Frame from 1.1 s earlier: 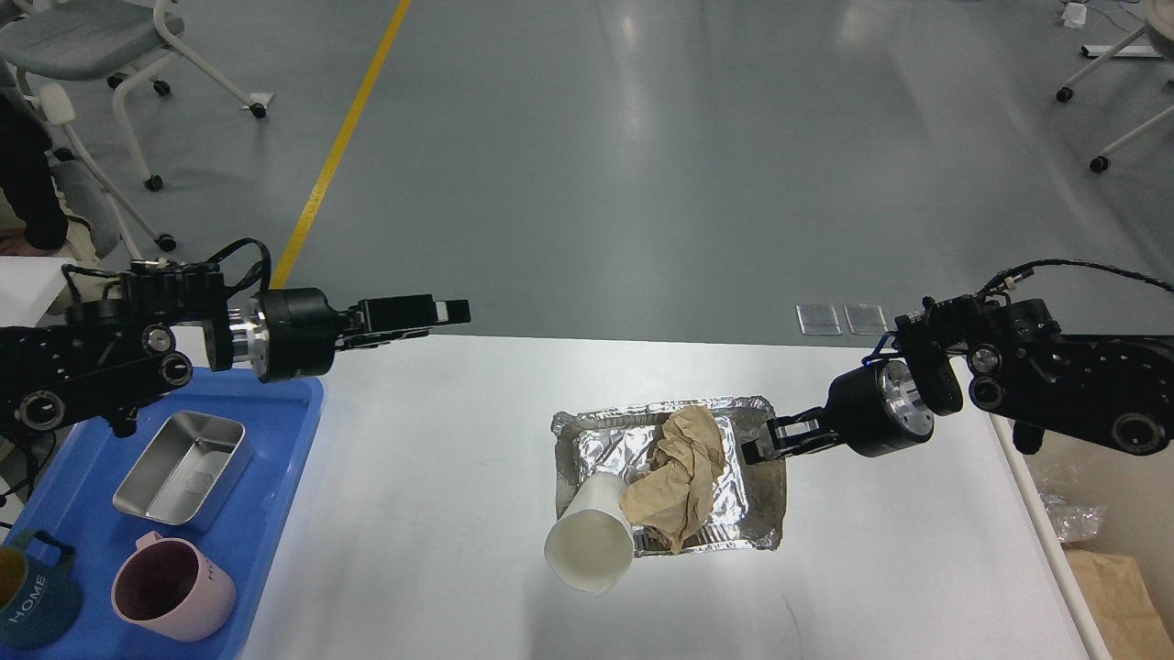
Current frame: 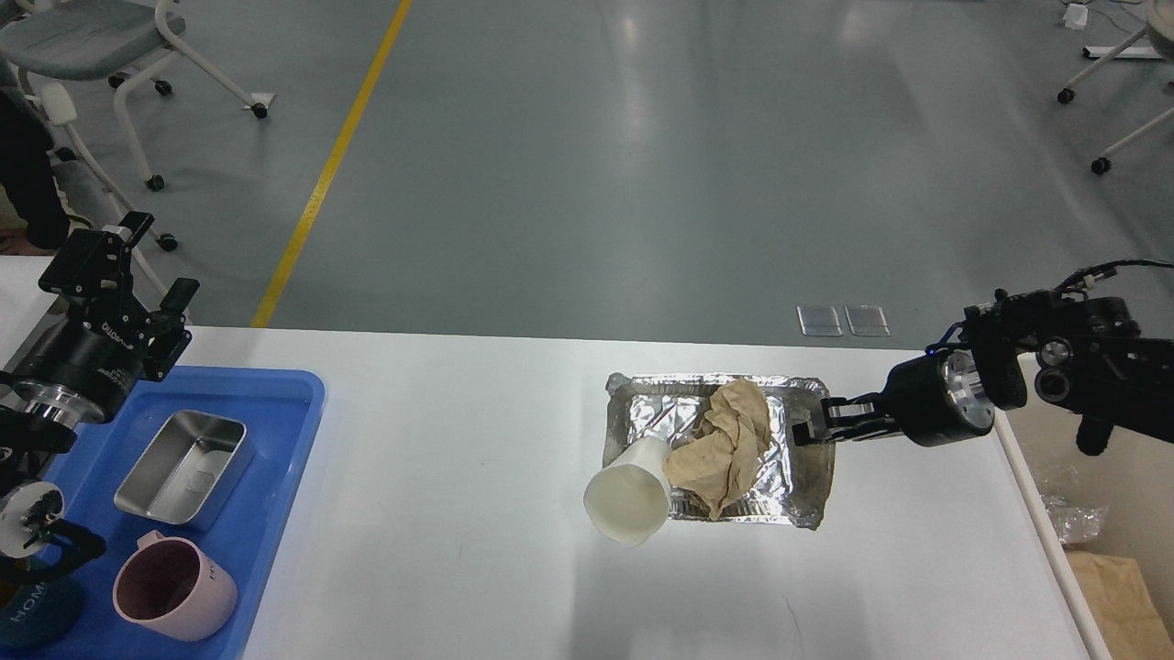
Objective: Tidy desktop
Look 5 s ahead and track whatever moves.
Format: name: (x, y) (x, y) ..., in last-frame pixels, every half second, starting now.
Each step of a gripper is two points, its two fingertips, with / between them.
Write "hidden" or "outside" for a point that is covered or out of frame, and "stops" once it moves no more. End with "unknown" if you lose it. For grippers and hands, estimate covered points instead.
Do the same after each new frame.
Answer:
aluminum foil tray: (717, 451) (837, 397) (992, 397) (1108, 436) (1145, 490) (1124, 559) (1123, 612) (1123, 612) (1123, 612) hidden hidden
white paper cup: (629, 491) (736, 399) (892, 355) (1020, 370) (1083, 423) (1075, 489) (1099, 550) hidden hidden hidden (1099, 550)
crumpled brown paper: (723, 449) (838, 396) (997, 399) (1112, 438) (1143, 491) (1112, 549) (1106, 601) (1106, 601) (1106, 601) hidden hidden
robot's left gripper: (148, 211)/(189, 273) (154, 224)/(200, 284) (164, 227)/(210, 287) (167, 232)/(213, 292) (177, 236)/(223, 295) (178, 240)/(224, 299) (176, 249)/(222, 308) (153, 245)/(206, 303) (127, 254)/(188, 310) (142, 262)/(203, 317) (152, 276)/(207, 333)
robot's right gripper: (784, 438)/(784, 438) (917, 392)/(917, 392) (1060, 442)/(1060, 442) outside outside outside outside (949, 310)/(946, 378) (823, 219)/(794, 286) (897, 189)/(845, 247) (814, 248)/(773, 308)

